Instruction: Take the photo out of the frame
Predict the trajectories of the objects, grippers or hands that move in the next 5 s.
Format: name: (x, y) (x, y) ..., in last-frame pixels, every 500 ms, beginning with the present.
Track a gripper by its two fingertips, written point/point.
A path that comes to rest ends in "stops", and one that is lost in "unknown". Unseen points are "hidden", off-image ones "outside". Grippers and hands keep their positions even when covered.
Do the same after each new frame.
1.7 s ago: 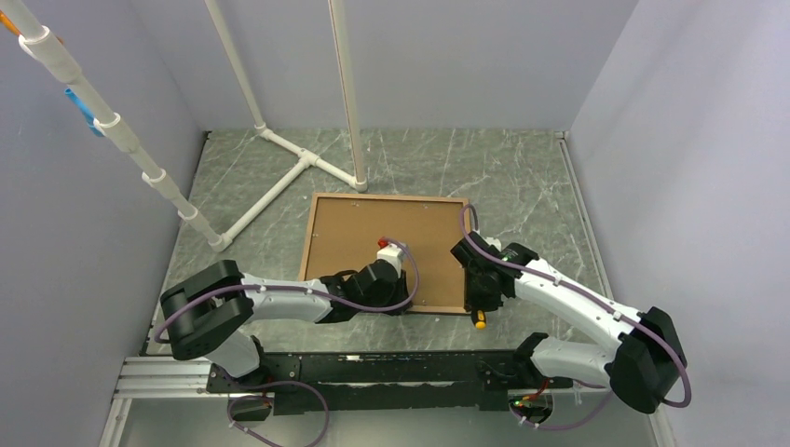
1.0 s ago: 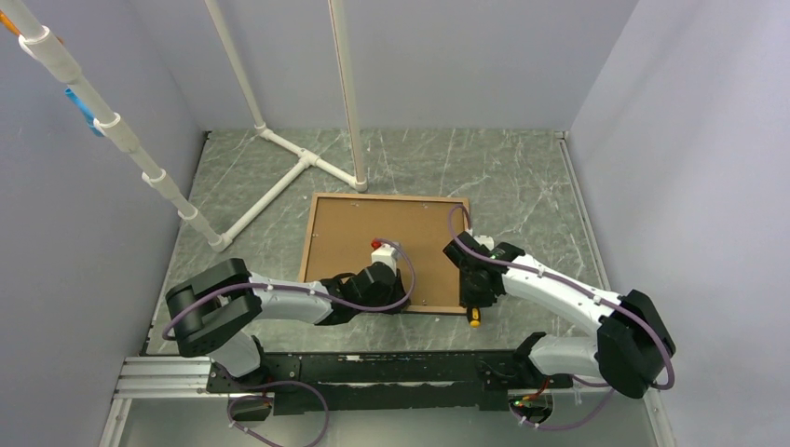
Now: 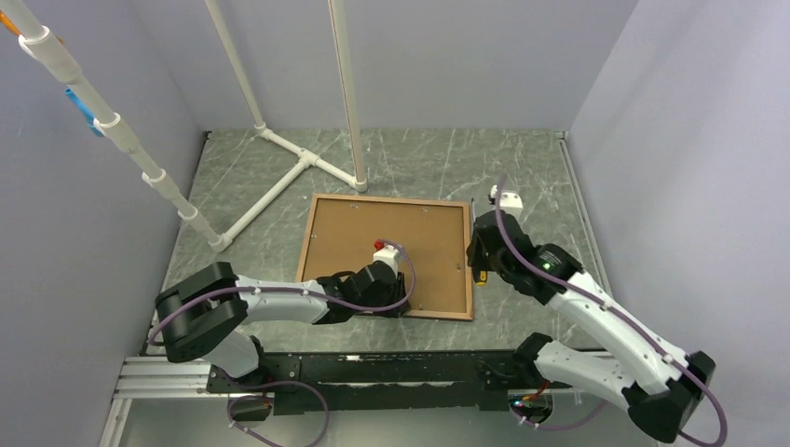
wooden picture frame: (388, 256) (388, 256) (388, 256) (388, 256) (388, 254) (395, 256) (401, 256) (405, 254) stops
yellow and black screwdriver: (478, 245) (483, 247) (488, 249) (492, 251) (492, 251) (494, 251) (501, 249) (507, 247) (496, 252) (490, 251) (484, 253)
robot's left gripper: (403, 305)/(410, 306) (398, 298)/(416, 318) (379, 299)/(391, 323) (379, 303)/(385, 315) (386, 308)/(390, 314) (416, 305)/(421, 309) (447, 291)/(452, 292) (437, 271)/(457, 275) (326, 237)/(356, 242) (310, 235)/(337, 239) (319, 243)/(330, 244)
robot's right gripper: (471, 250)/(479, 250) (480, 253)/(488, 253) (484, 254)/(491, 254) (484, 255)/(492, 255) (484, 256)/(492, 256) (485, 255)/(493, 255) (494, 251)/(502, 251) (496, 251)/(505, 252) (485, 256)/(493, 256) (479, 256)/(487, 256) (477, 257)/(484, 257)

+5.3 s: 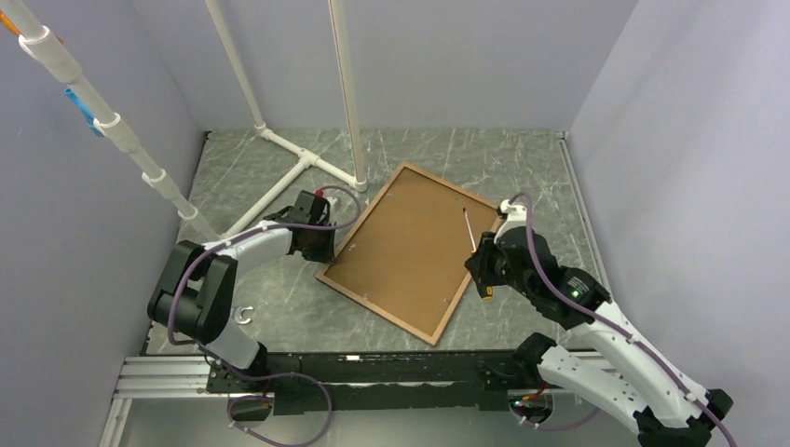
yellow and black screwdriver: (476, 257) (481, 271) (481, 271) (483, 265) (481, 257) (479, 250) (479, 244) (481, 239) (492, 239) (491, 287) (488, 311)
robot's left gripper: (331, 261)/(331, 261) (341, 274)/(342, 274) (341, 284)/(348, 284) stops
robot's right gripper: (468, 263)/(476, 262) (469, 283)/(477, 283) (472, 277)/(479, 279) (476, 274)/(483, 276) (476, 267)/(483, 268) (475, 258)/(482, 259) (475, 249)/(482, 250) (474, 246)/(481, 246) (485, 243)/(493, 245) (481, 299)/(490, 300) (479, 325)/(488, 326)

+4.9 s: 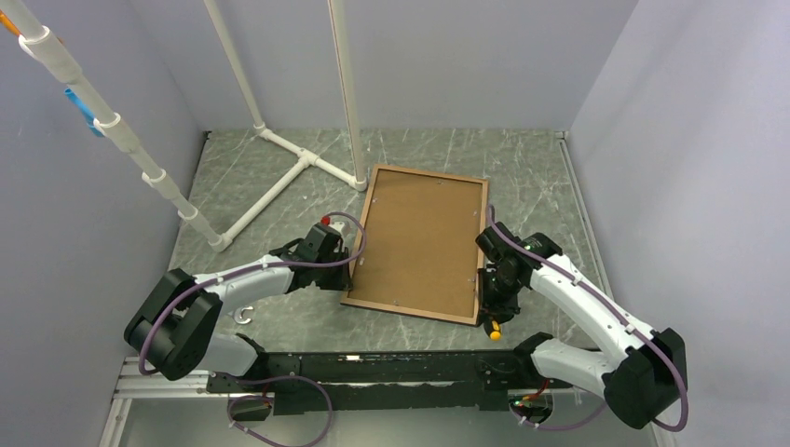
wooden picture frame: (421, 243) (421, 243) (421, 243) (421, 243) (421, 242) (421, 242) (421, 242) (423, 243) (429, 245) (441, 252) (445, 254)
yellow and black screwdriver: (489, 311) (485, 307) (484, 306) (483, 305) (481, 306) (483, 309) (479, 309) (480, 293) (487, 260) (491, 241) (496, 242)
robot's left gripper: (347, 286)/(351, 286) (347, 286)/(352, 286) (347, 286)/(352, 286) (347, 286)/(352, 286) (348, 286)/(353, 286) (348, 286)/(353, 286) (349, 286)/(353, 286) (349, 286)/(354, 286) (353, 288)/(357, 288) (384, 314)/(389, 312) (387, 266)/(420, 269)
robot's right gripper: (480, 324)/(488, 326) (476, 321)/(484, 322) (478, 318)/(486, 319) (476, 317)/(484, 319) (477, 318)/(485, 319) (478, 320)/(486, 321) (476, 320)/(484, 321) (467, 312)/(475, 312) (475, 256)/(483, 257) (480, 246)/(488, 248) (485, 246)/(493, 247)

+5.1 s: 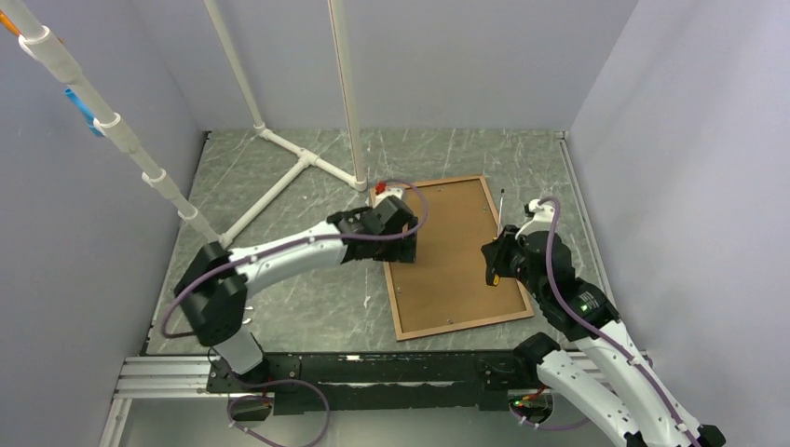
wooden picture frame: (446, 254) (446, 254) (446, 256) (434, 270) (427, 267) (441, 245) (446, 241) (446, 241) (445, 241) (438, 241) (431, 256)
robot's left gripper: (380, 253)/(411, 256) (370, 256)/(389, 253) (383, 258)/(387, 256) (370, 284)/(374, 281) (367, 291)/(371, 287) (402, 279)/(404, 275) (379, 273)/(404, 269) (404, 259)/(413, 285) (412, 272)/(415, 290) (425, 288)/(427, 292) (441, 321)/(444, 325)

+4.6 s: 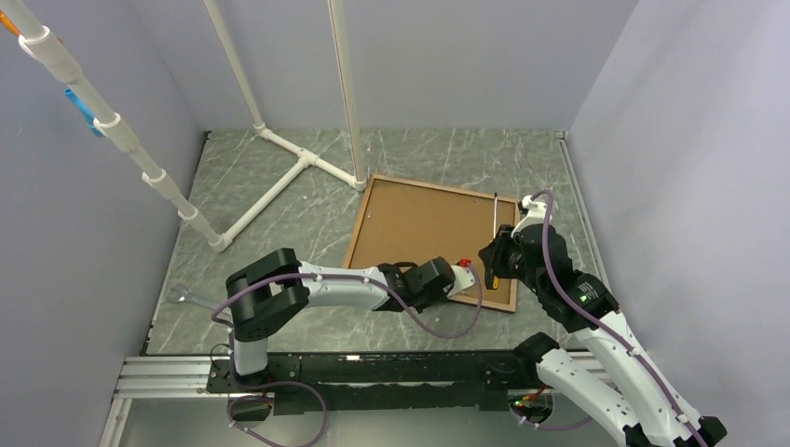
wooden picture frame: (437, 241) (430, 260) (424, 273) (423, 274) (423, 274) (416, 275) (405, 277) (394, 279) (386, 282) stops
yellow and black screwdriver: (495, 246) (492, 248) (481, 263) (477, 275) (479, 277) (480, 280) (479, 283) (478, 298) (476, 320) stops
robot's left gripper: (427, 292)/(429, 297) (440, 322)/(443, 326) (423, 327)/(426, 330) (418, 328)/(420, 329) (365, 292)/(396, 302) (325, 292)/(342, 292) (326, 287)/(332, 286) (299, 297)/(304, 296) stops
robot's right gripper: (483, 252)/(491, 252) (482, 252)/(490, 253) (469, 271)/(477, 272) (469, 286)/(477, 286) (472, 285)/(480, 285) (474, 288)/(482, 288) (475, 292)/(483, 292) (471, 306)/(479, 307) (473, 333)/(482, 333) stops

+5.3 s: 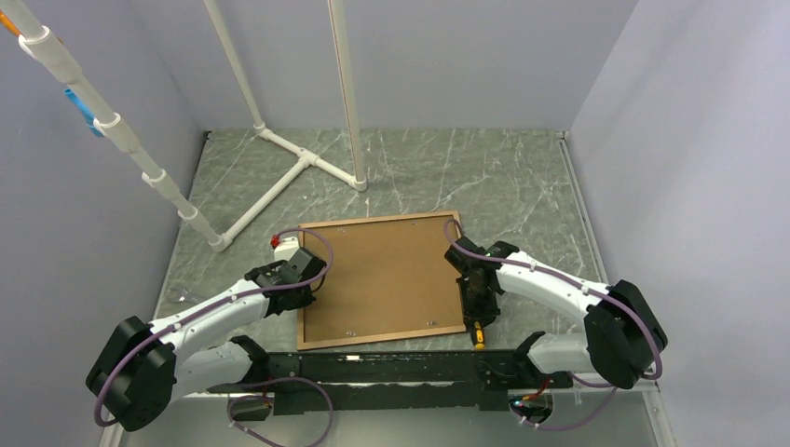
yellow and black screwdriver: (474, 320) (473, 316) (472, 314) (472, 311) (484, 284) (523, 258) (546, 261) (546, 252) (546, 208) (546, 189) (546, 188)
robot's left gripper: (297, 298)/(302, 296) (297, 297)/(302, 296) (297, 297)/(302, 296) (297, 297)/(302, 296) (297, 297)/(302, 296) (291, 294)/(316, 288) (302, 285)/(331, 283) (301, 289)/(329, 288) (308, 293)/(334, 293) stops
robot's right gripper: (469, 328)/(477, 327) (470, 325)/(478, 324) (470, 322)/(478, 322) (468, 319)/(476, 318) (472, 282)/(480, 282) (522, 255)/(529, 259) (544, 267)/(550, 271) (545, 260)/(551, 264) (548, 197)/(555, 200) (544, 188)/(551, 189) (538, 184)/(551, 187)

